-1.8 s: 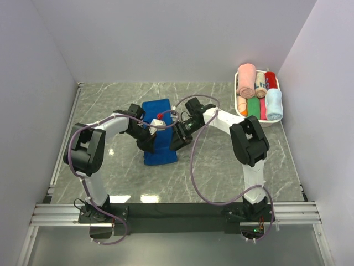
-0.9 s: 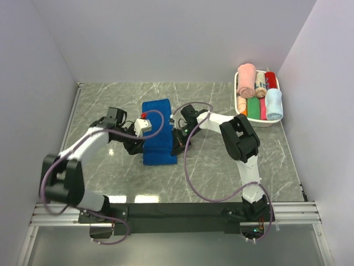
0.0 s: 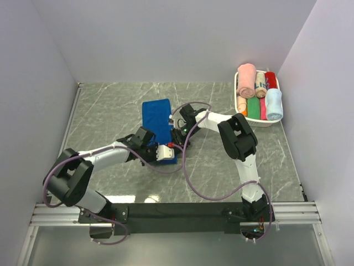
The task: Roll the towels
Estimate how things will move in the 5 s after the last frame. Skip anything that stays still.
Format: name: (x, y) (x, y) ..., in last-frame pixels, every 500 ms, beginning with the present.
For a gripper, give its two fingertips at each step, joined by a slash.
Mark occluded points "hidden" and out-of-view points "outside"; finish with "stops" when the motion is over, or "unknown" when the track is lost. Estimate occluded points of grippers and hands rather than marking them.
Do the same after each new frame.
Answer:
blue towel: (159, 132) (159, 131) (158, 133) (156, 136) (155, 135) (156, 138) stops
robot's left gripper: (155, 160)/(155, 161) (155, 159)/(155, 159) (156, 161)/(156, 161) (155, 164)/(155, 165) (154, 164)/(154, 164) (141, 148)/(143, 149) (131, 144)/(135, 151) (155, 159)/(156, 169) (155, 166)/(155, 167) (154, 165)/(154, 165) (153, 160)/(153, 160)
robot's right gripper: (171, 156)/(172, 156) (194, 140)/(203, 136) (184, 155)/(187, 144) (168, 168)/(167, 155) (163, 162)/(163, 162) (164, 166)/(164, 166) (165, 167)/(165, 167) (163, 167)/(163, 167) (163, 162)/(165, 164) (186, 140)/(189, 141) (199, 143)/(203, 138)

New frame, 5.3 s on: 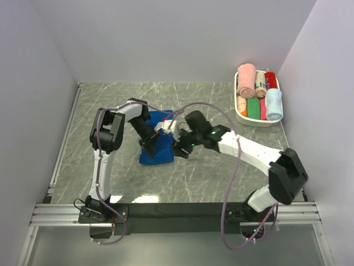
robot's left gripper: (153, 158)/(153, 158) (153, 158)/(153, 158) (150, 152)/(151, 152) (123, 126)/(128, 130) (148, 150)/(149, 162) (155, 155)/(155, 157) (157, 157)/(157, 157) (159, 157)/(159, 157) (160, 154)/(160, 154) (159, 155)/(159, 155) (156, 154)/(156, 154)
robot's right gripper: (174, 154)/(176, 143) (160, 164)/(160, 153) (161, 159)/(161, 159) (161, 158)/(161, 158) (162, 156)/(162, 156) (162, 155)/(163, 155) (178, 130)/(185, 126) (198, 116)/(212, 105) (179, 159)/(181, 144) (162, 165)/(162, 152) (159, 154)/(159, 154)

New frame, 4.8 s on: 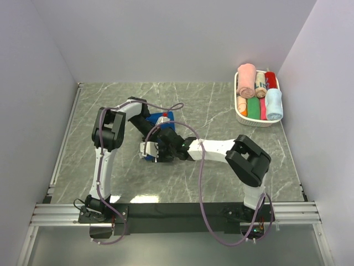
robot's left gripper: (158, 154)/(158, 154) (147, 148)/(149, 149) (104, 110)/(117, 118) (127, 120)/(136, 134) (149, 142)/(150, 154) (151, 148)/(151, 150) (150, 149)/(150, 150) (150, 147)/(150, 147) (150, 146)/(150, 146) (150, 146)/(150, 146) (143, 142)/(145, 144)
robot's right gripper: (160, 158)/(160, 151) (156, 155)/(156, 155) (157, 151)/(157, 151) (156, 148)/(156, 148) (157, 148)/(157, 148) (159, 147)/(159, 147) (175, 129)/(181, 127) (209, 141)/(213, 136) (177, 153)/(179, 142) (159, 146)/(159, 140) (157, 148)/(157, 148)

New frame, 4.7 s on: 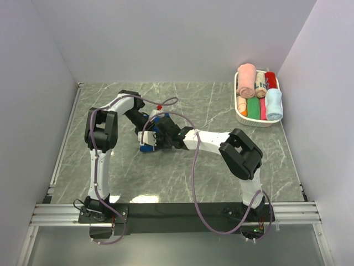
blue towel: (155, 133) (153, 141) (150, 149) (150, 154) (152, 154) (152, 152) (152, 151) (152, 150) (152, 149) (154, 147) (156, 146)
robot's left gripper: (149, 145)/(150, 146) (129, 135)/(132, 138) (123, 143)/(128, 149) (141, 158)/(144, 169) (147, 162)/(147, 164) (148, 160)/(148, 162) (148, 154)/(149, 154) (149, 152)/(150, 152) (148, 151)/(150, 152) (132, 133)/(136, 134) (121, 129)/(127, 137)
robot's right gripper: (159, 143)/(159, 143) (157, 156)/(157, 156) (153, 160)/(153, 160) (152, 163)/(152, 163) (156, 159)/(158, 159) (193, 119)/(199, 115) (205, 136)/(211, 129) (162, 158)/(164, 146) (155, 153)/(155, 152) (158, 151)/(158, 151) (159, 147)/(159, 146)

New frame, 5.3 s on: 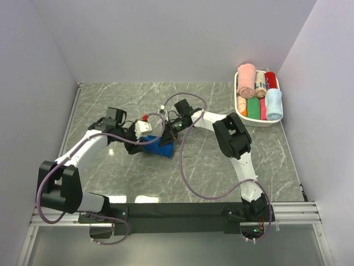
blue towel: (157, 146) (158, 147) (158, 147) (158, 149) (161, 150) stops
robot's left gripper: (141, 138)/(144, 150) (150, 142)/(149, 153) (150, 149)/(149, 151) (151, 150)/(151, 152) (157, 152)/(157, 153) (157, 154)/(157, 155) (157, 154)/(157, 155) (152, 149)/(154, 150) (128, 136)/(132, 138) (139, 150)/(143, 163) (151, 146)/(152, 159)
robot's right gripper: (159, 147)/(159, 147) (160, 147)/(160, 147) (160, 143)/(164, 143) (207, 105)/(214, 102) (218, 148)/(222, 143) (183, 156)/(186, 142) (165, 159)/(162, 145) (162, 153)/(162, 151) stops

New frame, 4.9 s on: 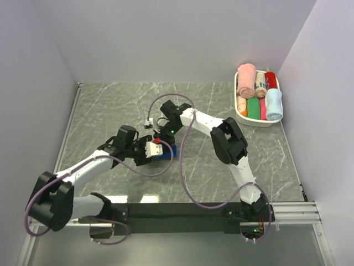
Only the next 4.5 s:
blue towel: (160, 152) (160, 151) (161, 149) (161, 147) (160, 146) (160, 146) (160, 146) (161, 145) (166, 145) (221, 108)
robot's left gripper: (150, 146)/(152, 159) (152, 150)/(152, 155) (153, 148)/(153, 153) (153, 145)/(153, 150) (153, 145)/(153, 149) (154, 144)/(154, 148) (154, 144)/(154, 147) (151, 139)/(152, 145) (130, 114)/(138, 125) (121, 89)/(135, 100)
robot's right gripper: (161, 154)/(161, 152) (162, 154)/(162, 151) (177, 140)/(181, 134) (199, 138)/(205, 129) (177, 159)/(178, 146) (164, 154)/(166, 140) (161, 152)/(162, 139) (161, 145)/(161, 144) (165, 147)/(166, 144) (210, 108)/(213, 107)

